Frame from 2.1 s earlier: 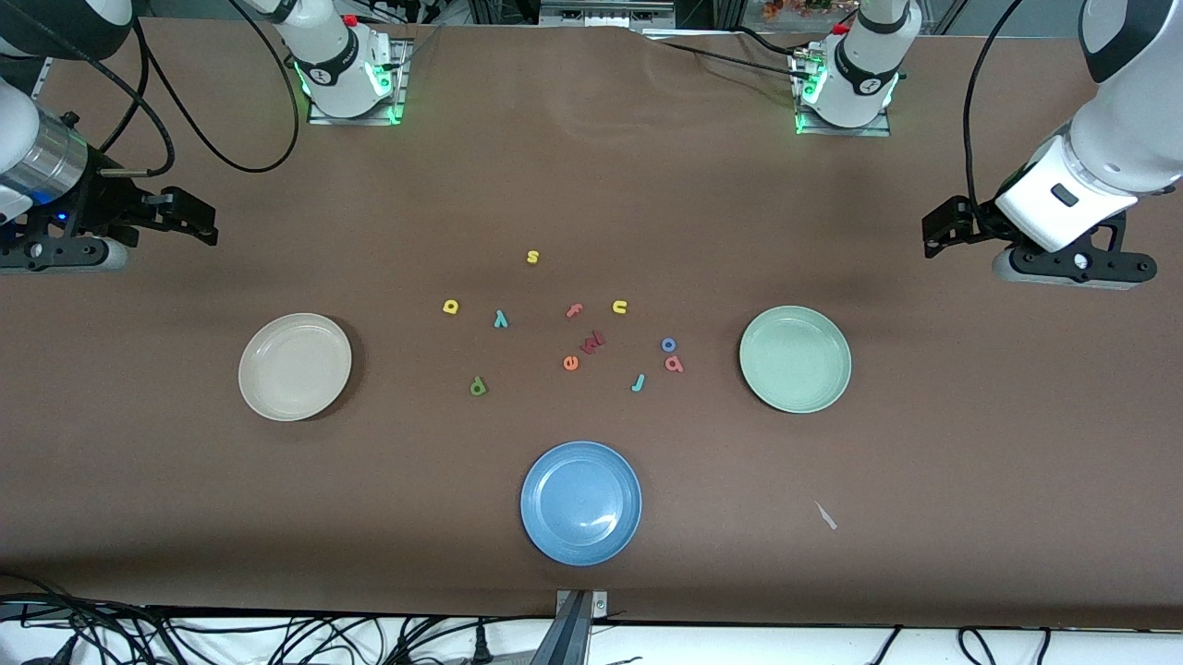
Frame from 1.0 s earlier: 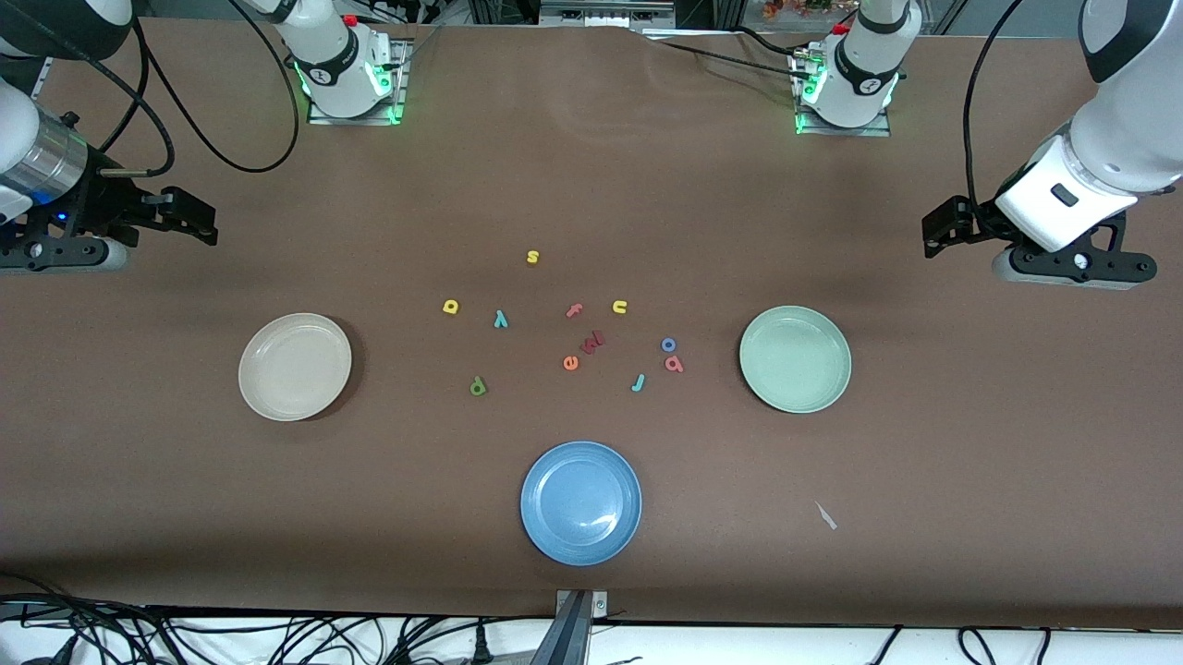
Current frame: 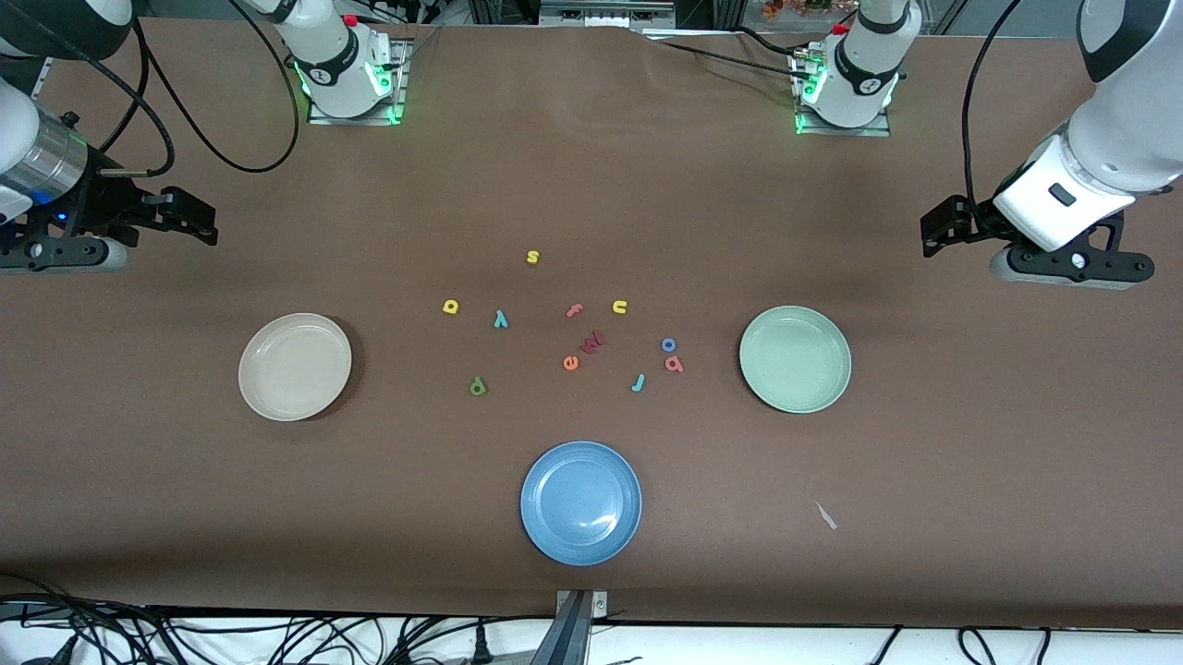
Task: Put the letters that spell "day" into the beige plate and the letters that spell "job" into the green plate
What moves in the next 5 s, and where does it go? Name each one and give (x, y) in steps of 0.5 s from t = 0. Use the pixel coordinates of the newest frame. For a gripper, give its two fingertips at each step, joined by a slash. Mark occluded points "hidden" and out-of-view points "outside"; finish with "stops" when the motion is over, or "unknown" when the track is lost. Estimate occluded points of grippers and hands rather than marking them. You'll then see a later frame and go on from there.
robot's left gripper: (927, 248)/(1001, 253) (927, 248)/(1001, 253) (927, 248)/(1001, 253) (926, 248)/(1000, 253) (926, 248)/(1000, 253) (923, 247)/(997, 253) (922, 247)/(996, 253) (888, 242)/(961, 252) (784, 282)/(845, 297) (697, 329)/(752, 345) (645, 370)/(695, 387)
robot's right gripper: (140, 240)/(212, 239) (140, 240)/(212, 239) (140, 240)/(212, 239) (140, 240)/(212, 239) (140, 240)/(212, 239) (140, 240)/(212, 239) (140, 240)/(212, 239) (140, 240)/(212, 239) (156, 249)/(226, 246) (198, 257)/(265, 252) (251, 277)/(314, 273)

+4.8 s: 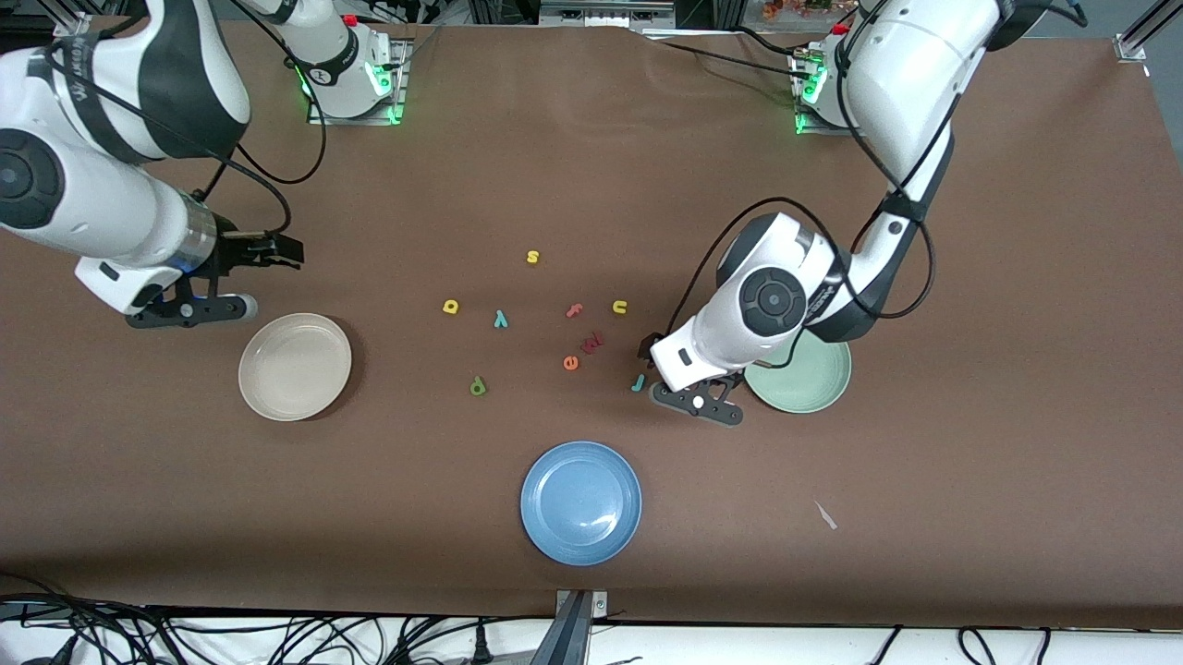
teal letter j: (638, 382) hidden hidden hidden hidden hidden hidden hidden hidden hidden (765, 373)
robot's left gripper: (654, 361)/(705, 378) (638, 375)/(687, 394) (639, 375)/(686, 394) (629, 369)/(669, 387) (632, 371)/(663, 388) (632, 369)/(652, 380) (643, 378)/(646, 380) (700, 376)/(704, 377) (777, 367)/(781, 368) (766, 362)/(788, 368) (721, 360)/(772, 361)
robot's right gripper: (231, 270)/(296, 264) (288, 281)/(348, 280) (369, 295)/(425, 295) (402, 288)/(455, 288) (431, 288)/(481, 290) (461, 293)/(509, 294) (473, 299)/(519, 299) (478, 307)/(521, 306) (482, 314)/(517, 312) (489, 317)/(514, 316) (495, 319)/(508, 318)

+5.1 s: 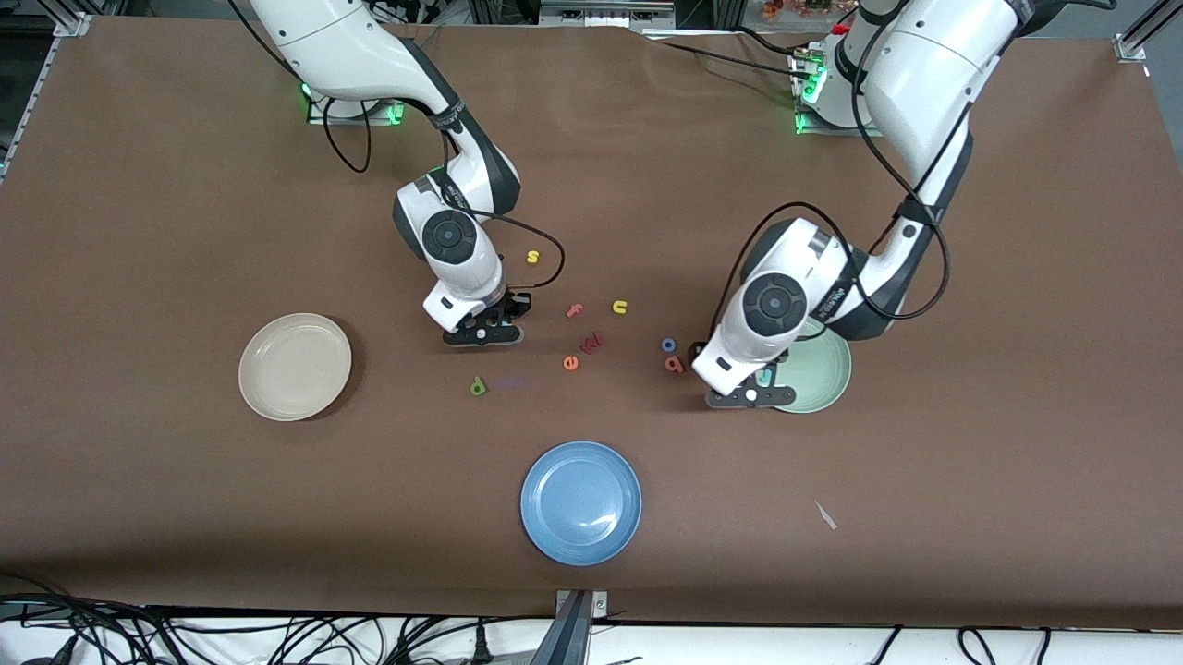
red letter b: (673, 364) hidden hidden hidden hidden hidden hidden hidden hidden (791, 345) (791, 345)
teal letter y: hidden hidden hidden hidden (316, 360) (283, 358) stops
robot's left gripper: (706, 359)/(757, 357) (654, 365)/(703, 356) (651, 366)/(688, 360) (657, 364)/(684, 360) (664, 363)/(676, 361) (693, 363)/(706, 361) (739, 332)/(753, 330) (771, 340)/(793, 339) (717, 334)/(767, 331) (643, 343)/(691, 333) (653, 353)/(692, 343)
robot's right gripper: (495, 319)/(507, 319) (495, 321)/(503, 320) (464, 331)/(472, 331) (397, 336)/(404, 336) (312, 350)/(320, 350) (280, 349)/(289, 349) (270, 339)/(310, 339) (275, 317)/(329, 319) (322, 291)/(375, 300) (363, 279)/(411, 292) (395, 279)/(441, 290)

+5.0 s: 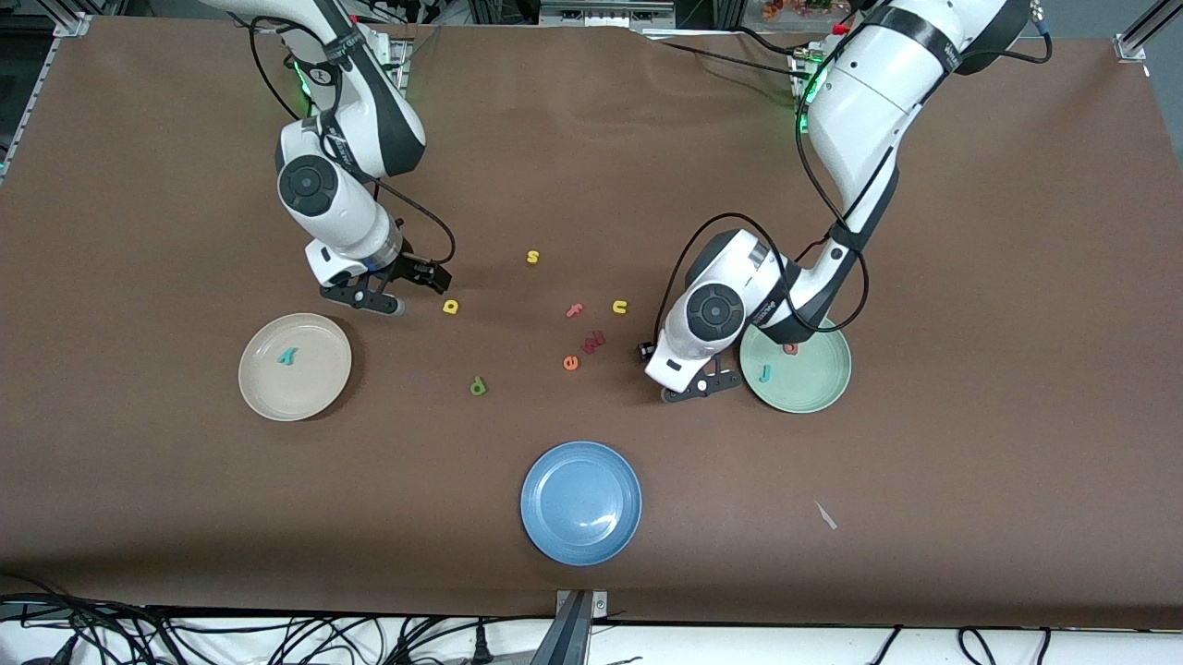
robot's left gripper: (651, 353)/(692, 342) (658, 350)/(687, 342) (666, 346)/(679, 343) (668, 347)/(679, 344) (724, 346)/(737, 344) (771, 346)/(784, 345) (762, 343)/(787, 342) (761, 352)/(814, 350) (816, 316)/(882, 312) (890, 288)/(962, 276) (935, 276)/(1003, 264)
robot's right gripper: (394, 279)/(440, 290) (409, 288)/(454, 297) (416, 293)/(460, 301) (424, 302)/(464, 309) (433, 305)/(463, 311) (443, 310)/(457, 313) (441, 307)/(454, 310) (375, 320)/(390, 322) (309, 334)/(324, 333) (289, 342)/(326, 340) (308, 347)/(361, 342)

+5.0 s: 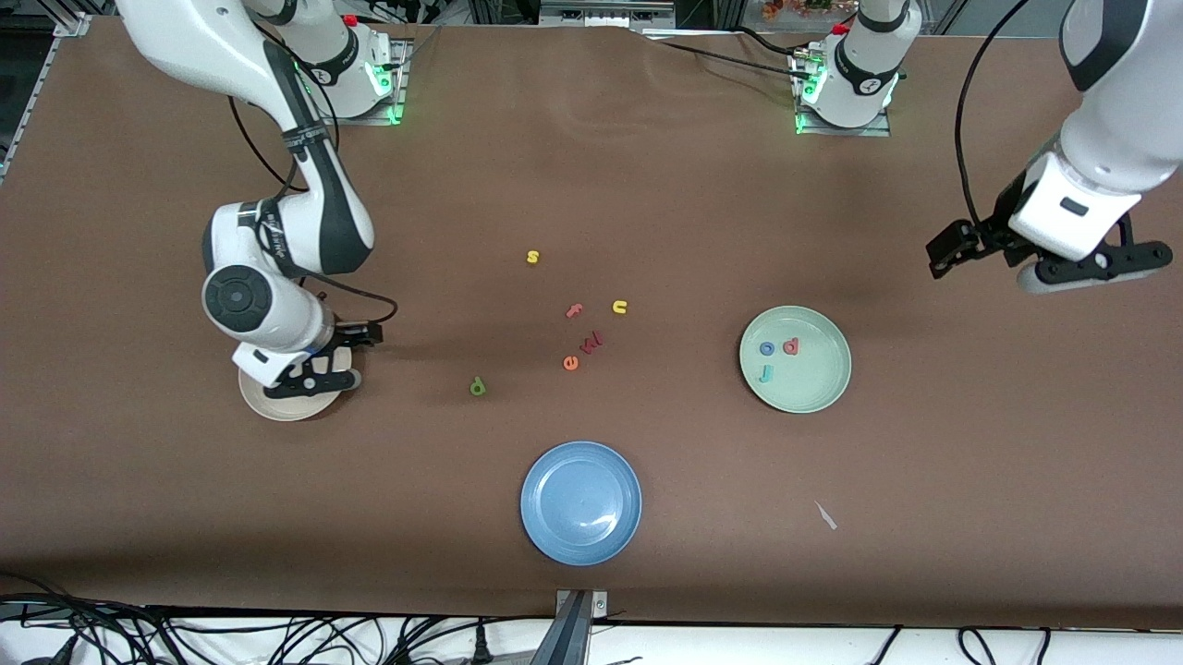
green letter d: (477, 386) (477, 386) (477, 386) (477, 386) (477, 386) (477, 386) hidden hidden hidden (299, 375) hidden
robot's left gripper: (934, 272)/(1003, 260) (935, 243)/(1005, 235) (931, 231)/(1003, 233) stops
robot's right gripper: (314, 348)/(367, 341) (383, 359)/(433, 345) (428, 379)/(475, 361) (447, 393)/(492, 371) (455, 398)/(492, 377) (464, 396)/(487, 383) (471, 394)/(483, 387) (424, 392)/(438, 385) (329, 374)/(344, 369) (281, 372)/(313, 367) (287, 370)/(339, 358)

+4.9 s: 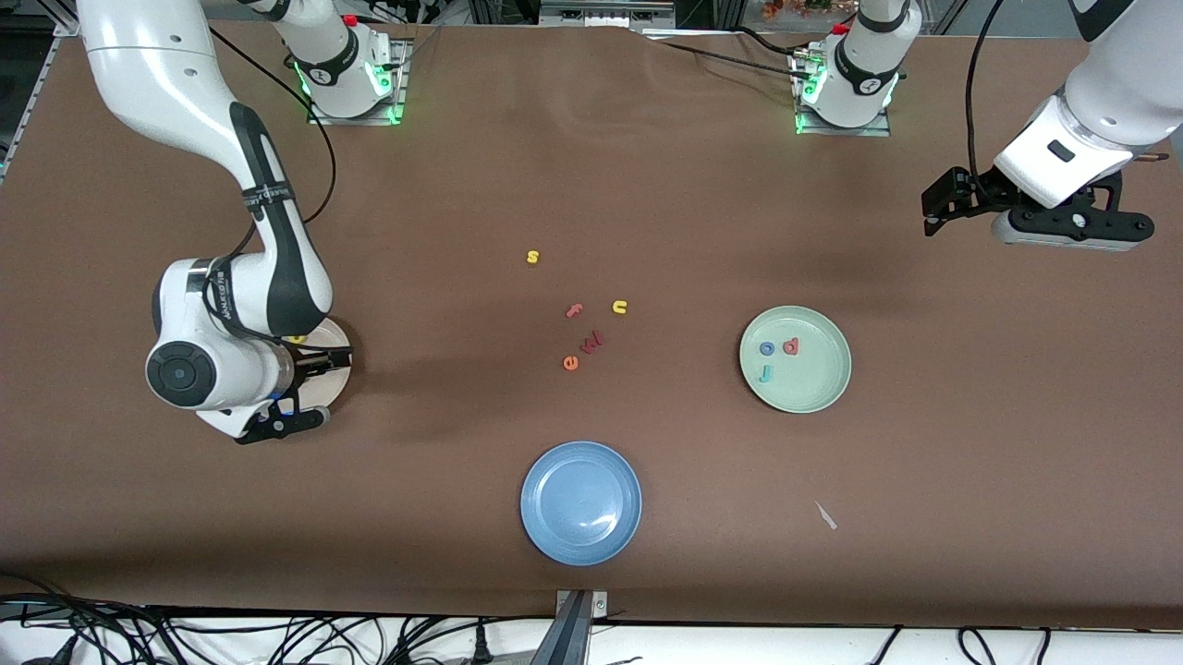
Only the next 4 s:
robot's right gripper: (286, 374)/(338, 362) (290, 349)/(344, 335) (281, 295)/(341, 277) (181, 228)/(252, 216) (135, 201)/(206, 193) (128, 201)/(199, 195) stops

